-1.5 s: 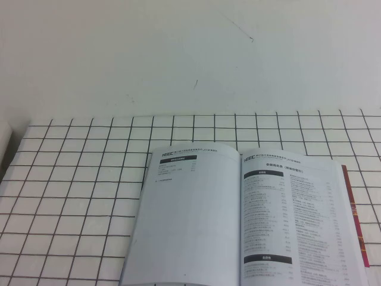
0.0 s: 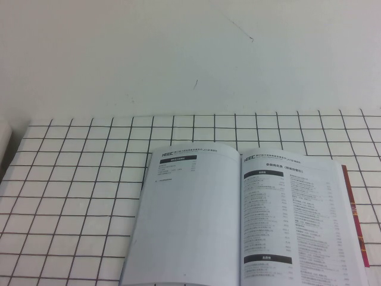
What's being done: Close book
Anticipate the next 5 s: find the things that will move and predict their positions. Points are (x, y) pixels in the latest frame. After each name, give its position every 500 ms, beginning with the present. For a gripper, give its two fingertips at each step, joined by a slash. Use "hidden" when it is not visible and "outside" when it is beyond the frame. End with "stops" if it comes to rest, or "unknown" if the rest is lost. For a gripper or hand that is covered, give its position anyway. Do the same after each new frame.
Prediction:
HEEC catalogue book: (244, 217) (244, 217) (244, 217) (244, 217) (244, 217) (244, 217) (244, 217) (245, 218) (251, 215) (265, 208) (286, 211)
left gripper: outside outside outside outside outside outside outside (132, 202)/(132, 209) (153, 202)/(153, 209) (201, 180)/(201, 187) (242, 144)/(242, 154)
right gripper: outside outside outside outside outside outside outside (268, 226)/(263, 218) (265, 233)/(260, 225) (265, 232)/(260, 225) (286, 189)/(279, 181)

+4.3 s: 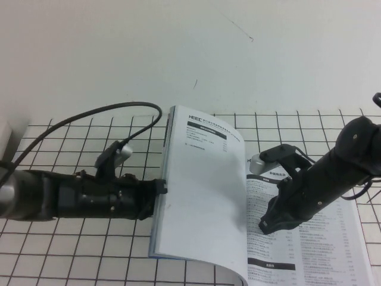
HEEC catalogue book: (256, 209) (278, 206) (298, 218) (302, 223) (302, 225) stops
left gripper: (175, 197)/(174, 204) (240, 154)/(240, 162) (245, 129)/(245, 141) (169, 159)/(169, 171) (71, 203)/(72, 213) (13, 229)/(14, 239) outside outside outside outside outside
right gripper: (265, 233)/(260, 225) (266, 232)/(261, 225) (315, 125)/(307, 115) outside outside outside outside outside outside outside outside

